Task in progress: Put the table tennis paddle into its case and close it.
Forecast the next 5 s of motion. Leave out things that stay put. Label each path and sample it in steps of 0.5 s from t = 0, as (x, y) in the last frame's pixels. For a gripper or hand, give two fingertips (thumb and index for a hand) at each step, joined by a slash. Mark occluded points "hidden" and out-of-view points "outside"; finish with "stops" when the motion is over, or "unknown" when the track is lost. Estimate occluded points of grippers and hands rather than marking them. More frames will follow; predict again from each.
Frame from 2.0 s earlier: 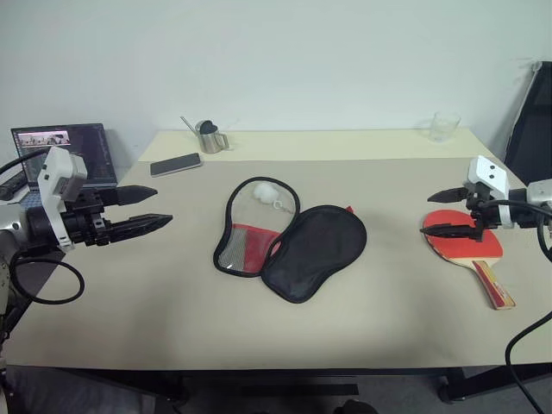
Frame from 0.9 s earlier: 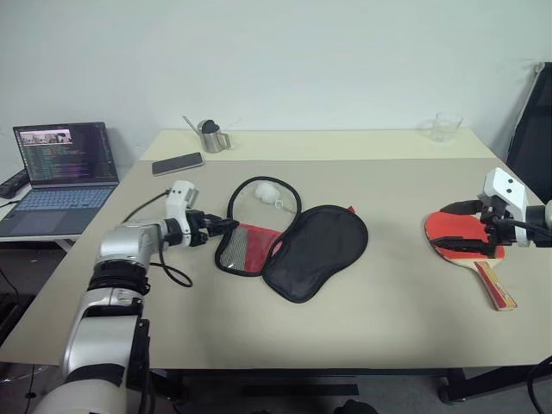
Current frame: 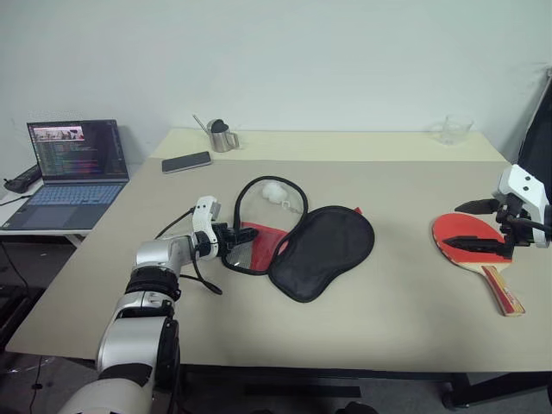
red and black paddle case: (297, 239) (301, 239) (301, 228) (302, 217) (300, 211) (310, 206) (313, 209) (313, 212) (313, 212) (307, 212) (305, 212)
left gripper: (252, 230)/(258, 232) (248, 236)/(252, 238) (251, 229)/(254, 231) (254, 222)/(257, 224) (256, 219)/(259, 221) (267, 212)/(270, 215) (273, 217)/(275, 219) (264, 216)/(278, 224) (256, 216)/(275, 228) (262, 212)/(277, 237) (255, 218)/(267, 247)
right gripper: (455, 209)/(442, 241) (455, 209)/(442, 241) (453, 209)/(441, 241) (452, 209)/(439, 241) (450, 210)/(437, 242) (447, 210)/(435, 243) (443, 213)/(432, 246) (460, 210)/(447, 243) (490, 202)/(473, 237) (497, 218)/(476, 262) (485, 258)/(464, 275)

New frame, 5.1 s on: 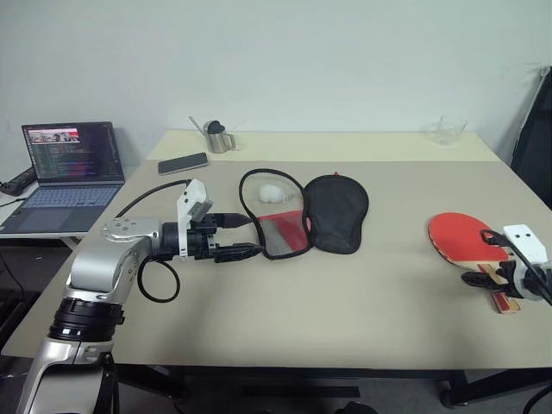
red table tennis paddle: (474, 253) (457, 249) (412, 169) (335, 166) (319, 185) (314, 194) (318, 196) (317, 202) (317, 204) stops
red and black paddle case: (305, 212) (304, 212) (295, 213) (295, 212) (287, 213) stops
white plush zipper charm: (272, 194) (270, 194) (262, 195) (262, 193) (254, 194) (253, 194) (253, 194) (253, 194) (253, 194) (253, 194) (257, 193)
left gripper: (253, 220)/(264, 248) (254, 219)/(266, 248) (253, 216)/(266, 246) (249, 218)/(264, 245) (245, 224)/(261, 251) (242, 225)/(259, 253) (241, 225)/(258, 253) (241, 225)/(258, 253) (236, 222)/(254, 248) (222, 216)/(244, 236) (207, 219)/(230, 229)
right gripper: (481, 267)/(461, 277) (474, 273)/(465, 275) (420, 197)/(412, 200) (341, 192)/(334, 195) (324, 207)/(317, 210) (318, 216)/(311, 219) (320, 217)/(313, 220) (322, 219)/(311, 224) (327, 209)/(310, 215) (342, 189)/(323, 198) (361, 188)/(341, 205)

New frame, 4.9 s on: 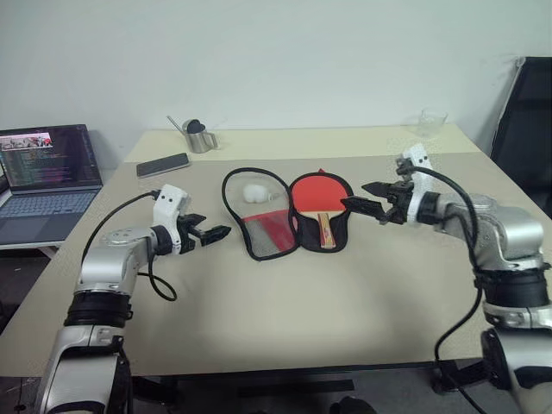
red table tennis paddle: (321, 204) (325, 204) (327, 205) (333, 205) (333, 205) (327, 204) (324, 204) (320, 205) (314, 205) (309, 205) (316, 218)
red and black paddle case: (289, 212) (293, 211) (300, 209) (330, 200) (334, 210) (327, 210) (324, 210) (320, 210) (315, 210) (310, 210) (317, 223)
white plush zipper charm: (256, 193) (261, 193) (262, 193) (268, 192) (269, 192) (261, 193) (258, 193) (256, 194) (253, 194) (251, 195) (257, 195)
left gripper: (206, 217)/(231, 229) (212, 226)/(225, 229) (242, 206)/(256, 209) (307, 166)/(319, 165) (318, 204)/(329, 207) (295, 170)/(304, 178) (245, 203)/(261, 224) (235, 217)/(252, 241) (234, 222)/(251, 247) (232, 228)/(249, 254) (235, 227)/(252, 254)
right gripper: (361, 186)/(340, 201) (359, 193)/(347, 219) (363, 193)/(350, 219) (390, 174)/(373, 199) (394, 180)/(375, 204) (395, 210)/(373, 209) (372, 216)/(359, 213) (357, 233)/(344, 221) (339, 234)/(331, 225) (321, 236)/(317, 229) (331, 253)/(329, 247)

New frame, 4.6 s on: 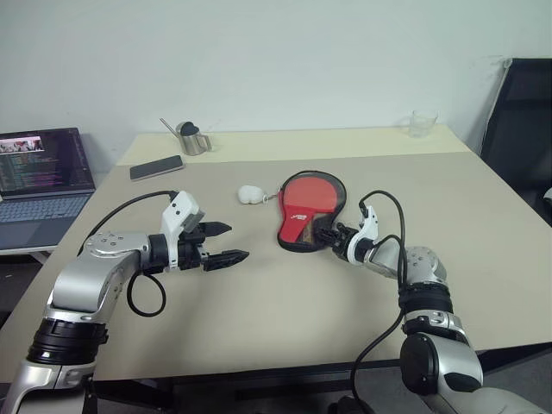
red table tennis paddle: (308, 205) (318, 221) (328, 237) (332, 267) (328, 285) (324, 288) stops
red and black paddle case: (310, 210) (319, 226) (328, 243) (333, 275) (328, 294) stops
white plush zipper charm: (251, 195) (258, 195) (266, 196) (276, 212) (280, 221) (282, 223) (282, 224) (284, 224) (287, 224) (287, 224) (285, 219)
left gripper: (232, 228)/(249, 254) (236, 227)/(253, 254) (241, 226)/(256, 254) (245, 227)/(259, 255) (246, 229)/(260, 256) (246, 228)/(260, 256) (245, 223)/(260, 249) (247, 212)/(266, 234) (262, 204)/(285, 217) (282, 221)/(302, 234) (279, 219)/(292, 229)
right gripper: (319, 236)/(317, 230) (334, 257)/(332, 251) (349, 277)/(347, 273) (358, 314)/(356, 309) (353, 335)/(351, 329) (346, 340)/(346, 328) (363, 306)/(359, 301) (387, 239)/(368, 258) (330, 241)/(304, 257) (322, 243)/(297, 259) (324, 245)/(298, 261)

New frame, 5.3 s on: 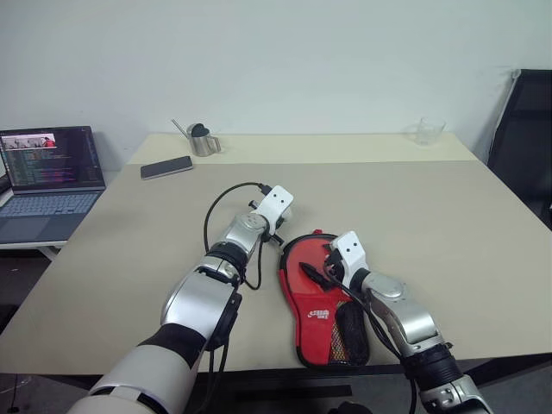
white plush zipper charm: (282, 212) hidden hidden hidden hidden hidden hidden hidden (352, 229) stops
white handheld controller: hidden (19, 171) (61, 195) (77, 238) (88, 287) (91, 324) (91, 314) hidden hidden hidden hidden
left gripper: (276, 214)/(285, 220) (285, 216)/(293, 223) (308, 218)/(314, 225) (324, 227)/(329, 235) (338, 238)/(343, 245) (347, 245)/(352, 253) (346, 239)/(351, 250) (351, 233)/(355, 251) (357, 210)/(373, 227) (327, 199)/(340, 219) (318, 225)/(333, 248)
right gripper: (324, 246)/(299, 263) (327, 254)/(303, 272) (331, 259)/(305, 276) (331, 262)/(306, 279) (331, 265)/(307, 281) (330, 268)/(307, 283) (330, 269)/(308, 285) (342, 272)/(323, 294) (361, 272)/(346, 298) (390, 256)/(372, 279) (388, 218)/(366, 230)
human hand: outside (13, 174)/(21, 152) (54, 209)/(72, 173) (64, 262)/(98, 221) (65, 321)/(118, 275) (61, 366)/(130, 312) (67, 352)/(142, 285) outside outside outside outside

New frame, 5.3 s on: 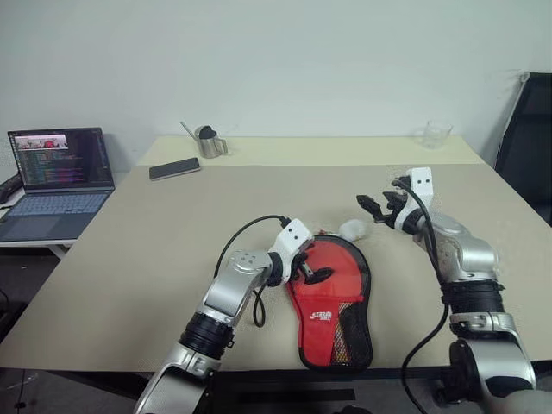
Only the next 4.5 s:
red table tennis paddle: (327, 291) (326, 291) (326, 291) (328, 291) (331, 291) (335, 291) (337, 292) (340, 294) (344, 295) (345, 296)
red and black paddle case: (329, 300) (328, 300) (328, 300) (329, 301) (332, 301) (337, 301) (339, 302) (342, 303) (346, 305) (347, 305)
white plush zipper charm: (353, 230) (351, 231) (351, 231) (357, 229) (367, 228) (403, 241) (416, 281) (422, 327) (426, 380) (426, 371)
left gripper: (316, 246)/(333, 271) (325, 247)/(345, 271) (325, 248)/(345, 271) (326, 248)/(347, 272) (329, 249)/(350, 273) (333, 250)/(353, 273) (334, 250)/(355, 275) (337, 251)/(358, 277) (342, 253)/(362, 278) (342, 254)/(363, 279)
right gripper: (383, 192)/(357, 197) (367, 215)/(344, 212) (360, 226)/(338, 224) (362, 225)/(345, 227) (370, 223)/(358, 227) (405, 236)/(392, 240) (416, 275)/(405, 285) (421, 317)/(411, 334) (426, 368)/(416, 392) (423, 355)/(413, 382)

